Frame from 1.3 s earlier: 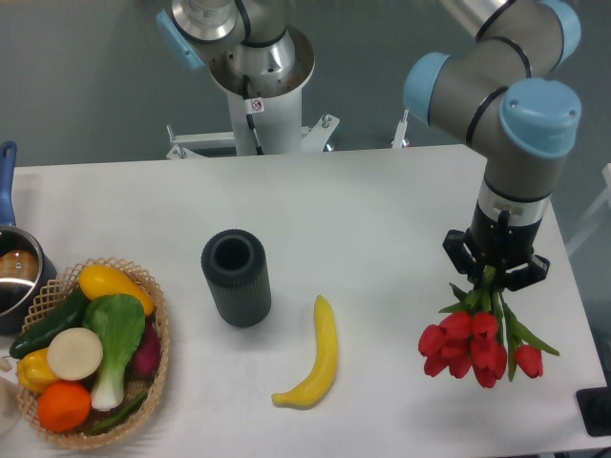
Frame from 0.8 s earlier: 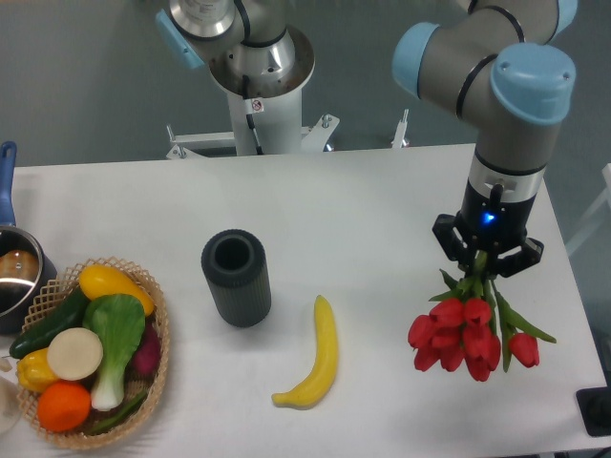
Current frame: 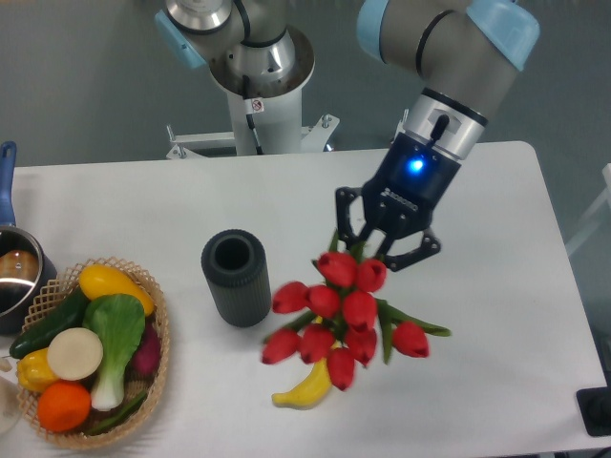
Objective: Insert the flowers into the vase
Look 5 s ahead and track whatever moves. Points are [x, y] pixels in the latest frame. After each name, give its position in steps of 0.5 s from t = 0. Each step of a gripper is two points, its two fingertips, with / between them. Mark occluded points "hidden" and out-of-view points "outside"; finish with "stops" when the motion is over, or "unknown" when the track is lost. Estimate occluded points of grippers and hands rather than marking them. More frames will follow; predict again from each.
bunch of red tulips: [346, 311] [313, 265] [293, 236] [284, 232] [273, 236] [255, 238] [246, 239] [261, 239] [270, 234] [248, 247] [232, 260]
dark grey ribbed vase: [236, 278] [236, 278] [236, 278] [236, 278] [236, 278] [235, 277] [237, 277] [242, 281] [246, 289] [241, 294] [236, 295]
gripper: [348, 284]/[348, 284] [310, 257]/[310, 257] [277, 229]/[277, 229] [274, 235]/[274, 235] [263, 236]/[263, 236] [250, 241]/[249, 240] [242, 247]/[233, 236] [288, 261]/[245, 217] [293, 255]/[250, 216] [270, 243]/[227, 202] [282, 246]/[237, 207]

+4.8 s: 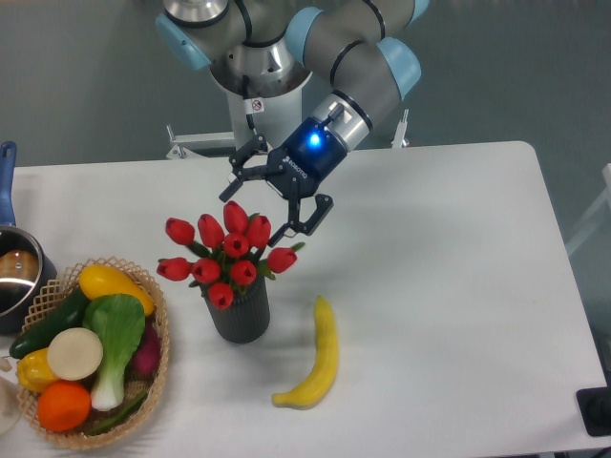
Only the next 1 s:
gripper: [267, 243]/[223, 201] [373, 249]/[322, 221] [472, 275]/[419, 251]

